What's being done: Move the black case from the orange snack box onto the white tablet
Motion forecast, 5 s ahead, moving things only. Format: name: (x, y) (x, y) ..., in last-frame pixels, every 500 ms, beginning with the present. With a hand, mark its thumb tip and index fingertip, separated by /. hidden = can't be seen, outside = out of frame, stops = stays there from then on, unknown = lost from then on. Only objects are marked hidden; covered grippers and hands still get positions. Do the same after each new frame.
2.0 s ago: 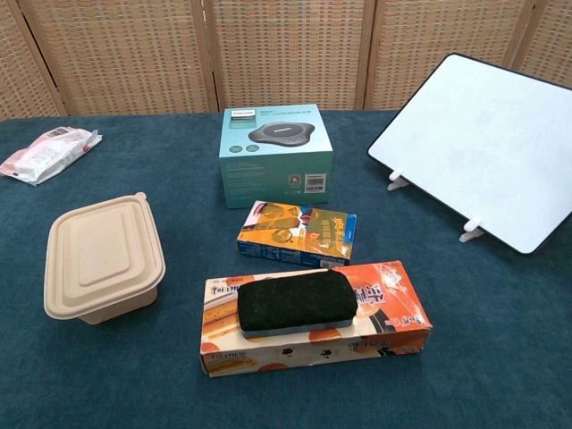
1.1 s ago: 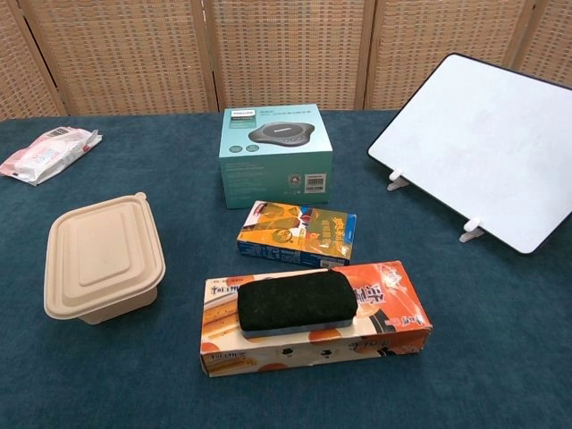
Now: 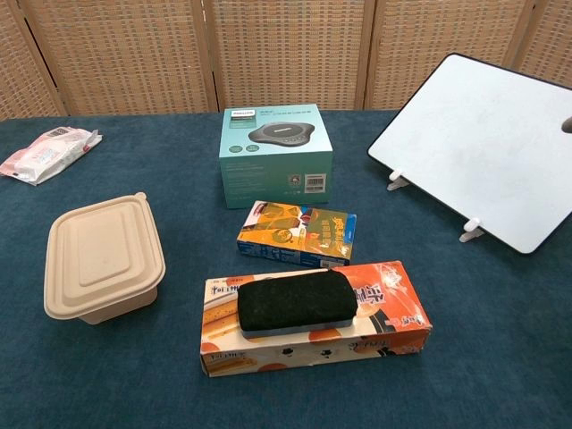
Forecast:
robot hand: (570, 255)/(562, 128) (535, 300)/(467, 167) (511, 327)/(440, 189) (486, 352)/(420, 228) (468, 357)/(405, 240) (457, 352)/(397, 244) (437, 347)/(382, 248) (413, 349)/(361, 253) (391, 344)/(343, 253) (370, 343)/(326, 253) (357, 348)/(317, 263)

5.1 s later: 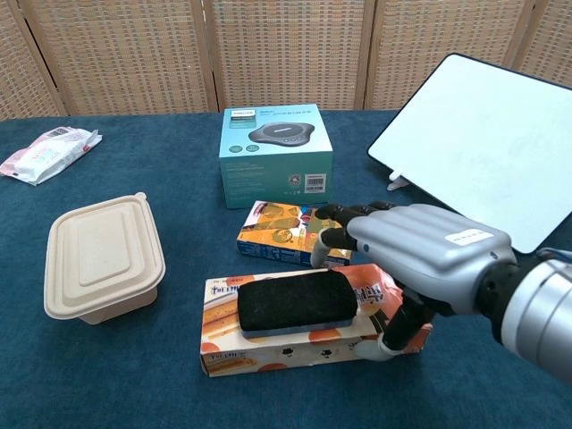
black case: (298, 303) (298, 303) (298, 303) (298, 304) (299, 305) (305, 294) (325, 260) (371, 208) (429, 169) (474, 150) (495, 125)
robot hand: (354, 349)/(316, 265) (342, 340)/(307, 264) (332, 335)/(300, 267) (327, 330)/(299, 267) (326, 331)/(307, 277) (331, 318)/(314, 266) (349, 284)/(335, 235) (392, 233)/(382, 186) (447, 195)/(440, 149) (488, 176)/(486, 130) (505, 155)/(511, 107)

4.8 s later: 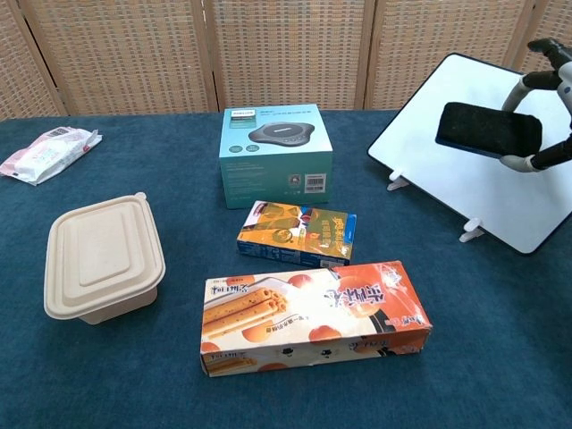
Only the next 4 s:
black case: (489, 131) (502, 120) (507, 123) (513, 129) (516, 133) (514, 138) stops
robot hand: (500, 160)/(504, 113) (510, 150)/(519, 102) (516, 151)/(523, 105) (524, 156)/(529, 112) (523, 159)/(532, 115) (522, 164)/(530, 119) (520, 169)/(531, 93) (527, 168)/(537, 67) (534, 165)/(542, 55)

